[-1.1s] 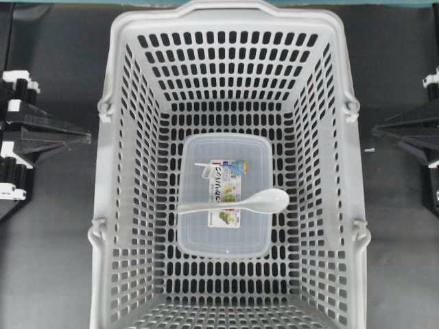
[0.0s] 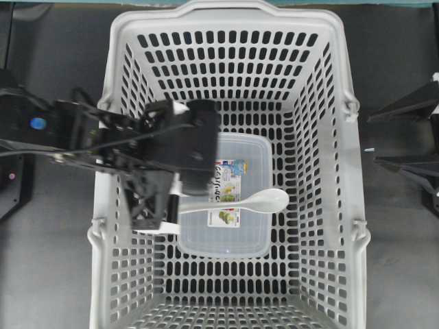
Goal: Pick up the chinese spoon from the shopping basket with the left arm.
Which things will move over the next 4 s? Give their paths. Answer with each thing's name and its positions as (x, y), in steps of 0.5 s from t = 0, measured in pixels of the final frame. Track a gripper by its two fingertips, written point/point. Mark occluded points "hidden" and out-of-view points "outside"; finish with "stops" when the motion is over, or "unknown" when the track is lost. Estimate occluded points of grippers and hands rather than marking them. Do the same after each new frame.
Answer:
white chinese spoon: (239, 204) (239, 204) hidden hidden (245, 206) (248, 202) (250, 197) (247, 194) (246, 191)
robot's left gripper: (211, 183)/(210, 188) (226, 174)/(221, 219) (230, 188)/(227, 235) (225, 200)/(224, 223) (229, 202)/(228, 212) (231, 189)/(230, 201) (232, 189)/(232, 201) (229, 187)/(229, 199) (229, 186)/(229, 197)

